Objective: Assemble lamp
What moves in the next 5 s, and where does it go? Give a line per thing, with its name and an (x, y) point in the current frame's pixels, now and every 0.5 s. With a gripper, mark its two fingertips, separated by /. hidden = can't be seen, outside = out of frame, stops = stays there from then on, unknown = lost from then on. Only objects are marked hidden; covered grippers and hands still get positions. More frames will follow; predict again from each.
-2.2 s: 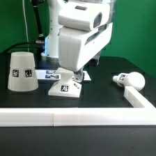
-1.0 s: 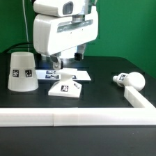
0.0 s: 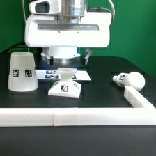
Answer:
white lamp base: (65, 84) (65, 84) (65, 84) (67, 85) (73, 86) (79, 88) (87, 91) (103, 98) (109, 99) (115, 100) (120, 101)
gripper: (53, 64)/(80, 64) (53, 65)/(80, 65) (54, 69)/(79, 70) (54, 75)/(79, 75) (58, 75)/(77, 75) (58, 75)/(78, 75) (74, 81)/(95, 81) (96, 90)/(119, 88) (111, 93)/(133, 90) (108, 93)/(137, 90) (109, 73)/(134, 71)

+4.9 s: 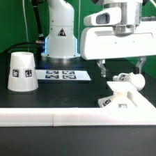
white lamp bulb: (131, 81) (131, 81) (131, 81) (131, 81) (131, 81) (131, 81) (131, 81) (131, 81) (131, 81) (130, 81) (126, 72)
gripper: (109, 77)/(135, 74) (117, 69)/(137, 66) (122, 69)/(140, 66) (130, 70)/(146, 67) (127, 70)/(143, 66) (125, 71)/(142, 66) (124, 74)/(141, 69) (125, 80)/(142, 75) (126, 87)/(142, 81) (126, 87)/(140, 82) (124, 82)/(138, 77)

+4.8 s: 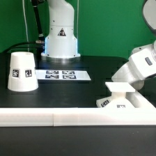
white lamp bulb: (130, 80) (122, 60) (117, 56) (114, 52) (113, 50) (112, 50) (113, 49) (115, 48) (119, 49) (124, 50) (122, 53)
gripper: (125, 87)/(139, 81) (116, 65)/(131, 60) (109, 58)/(125, 53) (105, 51)/(123, 47) (105, 52)/(124, 50) (105, 47)/(126, 45) (105, 47)/(126, 47) (107, 42)/(129, 42) (115, 43)/(136, 44) (115, 45)/(136, 46) (113, 49)/(134, 49)

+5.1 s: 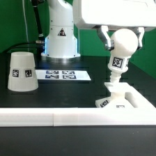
white lamp bulb: (122, 54) (126, 58) (125, 64) (122, 68) (119, 68) stops
gripper: (113, 49)/(134, 49) (116, 53)/(138, 52) (117, 59)/(137, 58) (114, 62)/(134, 62) (111, 62)/(136, 62) (108, 53)/(134, 55) (109, 49)/(134, 50) (108, 57)/(133, 53) (110, 61)/(134, 56) (109, 62)/(132, 57) (110, 61)/(131, 58)

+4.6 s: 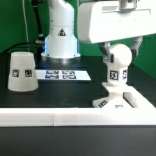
white lamp base: (116, 102) (118, 102) (119, 102) (120, 102) stops
white lamp bulb: (118, 68) (120, 68) (121, 68) (123, 68) (126, 68) (124, 69) (124, 69) (124, 69) (125, 69) stops
gripper: (112, 61)/(130, 57) (109, 61)/(132, 58) (108, 61)/(135, 59) (110, 60)/(136, 60) (116, 59)/(136, 62) (115, 59)/(137, 63) (113, 60)/(143, 62) (112, 62)/(144, 60) (114, 63)/(142, 58) (120, 64)/(139, 58) (123, 65)/(131, 58)

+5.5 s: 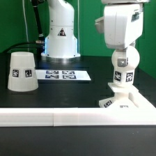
gripper: (124, 65)/(129, 59) (117, 65)/(131, 60) (113, 64)/(136, 60) (111, 63)/(137, 61) (112, 63)/(138, 64) (117, 62)/(139, 65) (114, 62)/(144, 64) (112, 64)/(144, 63) (115, 65)/(141, 60) (122, 66)/(138, 60) (128, 67)/(130, 60)

